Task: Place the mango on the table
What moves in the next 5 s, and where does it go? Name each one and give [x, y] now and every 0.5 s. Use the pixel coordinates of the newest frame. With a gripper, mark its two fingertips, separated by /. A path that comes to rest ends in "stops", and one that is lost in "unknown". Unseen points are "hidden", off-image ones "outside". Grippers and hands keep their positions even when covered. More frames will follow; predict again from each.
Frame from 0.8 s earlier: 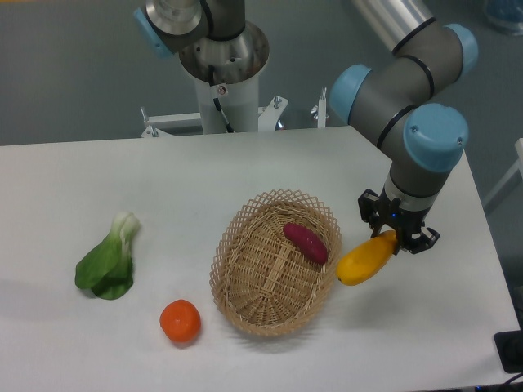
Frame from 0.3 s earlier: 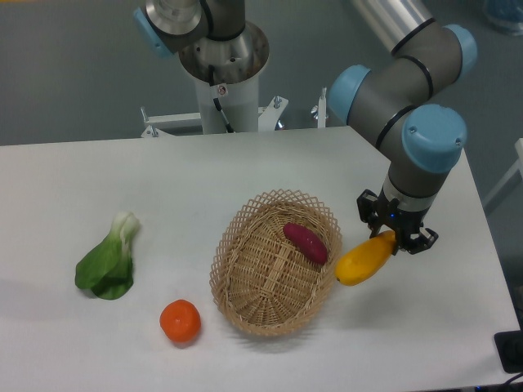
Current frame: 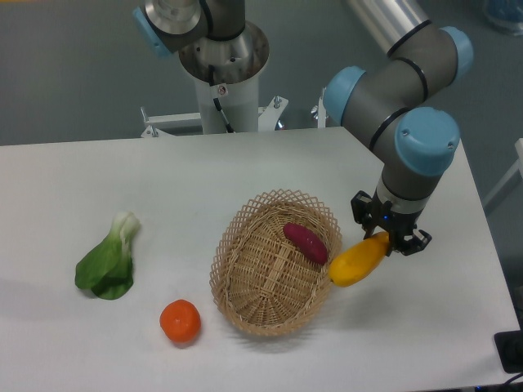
yellow mango: [360, 260] [305, 252] [248, 240] [205, 221] [182, 197] [178, 187] stops
gripper: [387, 247]/[375, 239] [352, 245]/[341, 236] [271, 238]/[262, 229] [232, 220]/[225, 210] [209, 195]/[204, 184] [207, 182]/[202, 169] [199, 192]/[192, 166] [200, 197]/[190, 162] [234, 206]/[218, 172] [293, 219]/[269, 184] [349, 237]/[318, 203]

